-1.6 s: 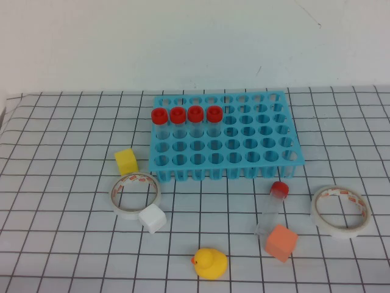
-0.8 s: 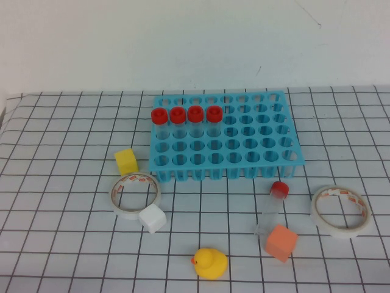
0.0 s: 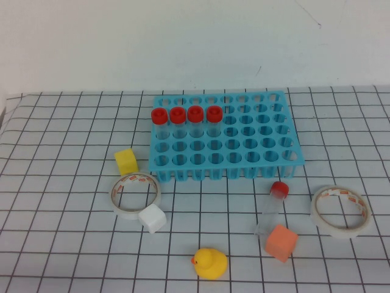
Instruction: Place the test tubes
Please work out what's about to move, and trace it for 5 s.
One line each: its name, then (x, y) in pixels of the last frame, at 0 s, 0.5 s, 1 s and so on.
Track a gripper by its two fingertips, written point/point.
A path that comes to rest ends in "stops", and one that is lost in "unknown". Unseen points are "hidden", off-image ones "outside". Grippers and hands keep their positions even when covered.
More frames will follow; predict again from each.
clear test tube with red cap: (271, 209) (271, 209) (271, 209) (271, 209) (271, 209) (271, 209) (271, 209) (269, 209) (263, 208) (257, 207) (252, 206)
right gripper: outside outside outside outside outside (292, 195)/(302, 172) (261, 203)/(278, 191) (257, 209)/(283, 205) (250, 218)/(274, 211) (248, 225)/(268, 216) (251, 225)/(265, 216)

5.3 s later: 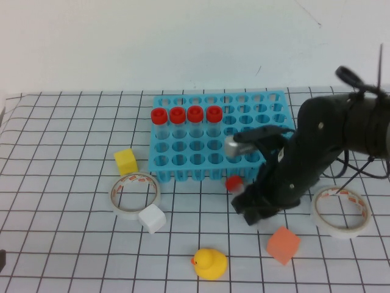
clear test tube with red cap: (249, 203) (178, 189) (106, 175) (44, 169) (20, 195) (4, 227) (2, 231) (2, 231) (2, 233) stops
right gripper: (249, 222)/(263, 213) (179, 210)/(194, 198) (108, 198)/(124, 183) (46, 193)/(63, 174) (17, 215)/(31, 188) (0, 240)/(10, 211) (0, 245)/(1, 211) (0, 245)/(1, 211) (0, 247)/(1, 214) (0, 249)/(1, 216) (17, 261)/(28, 218)

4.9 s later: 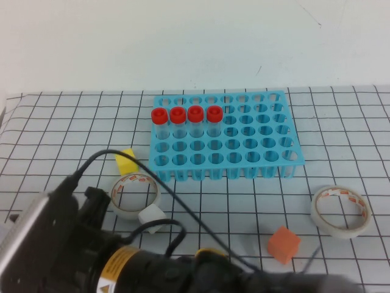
clear test tube with red cap: (2, 235) (2, 235) (2, 235) (2, 235) (10, 216) (48, 120) (117, 73) (202, 97) (230, 98) (234, 105) (231, 114)
left gripper: outside outside outside outside outside outside (94, 30)/(124, 32) (189, 61)/(214, 65) (221, 63)/(243, 68) (224, 72)/(244, 75) (222, 83)/(241, 85)
right gripper: (2, 259)/(12, 217) (79, 269)/(91, 220) outside outside outside outside outside outside outside outside outside

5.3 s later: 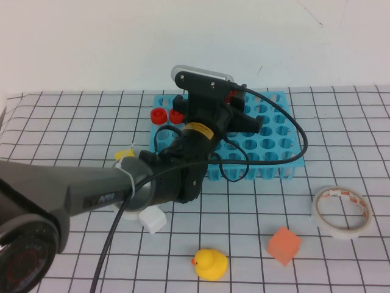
clear test tube with red cap: (232, 116) (234, 118) (235, 119) (232, 116) (232, 114) (232, 114) (233, 114) (232, 117) (232, 125) stops
left gripper: (224, 84)/(244, 87) (228, 85)/(248, 88) (233, 86)/(253, 91) (227, 84)/(246, 88) (228, 84)/(247, 87) (227, 85)/(247, 88) (227, 86)/(247, 89) (224, 85)/(248, 89) (218, 83)/(250, 87) outside outside

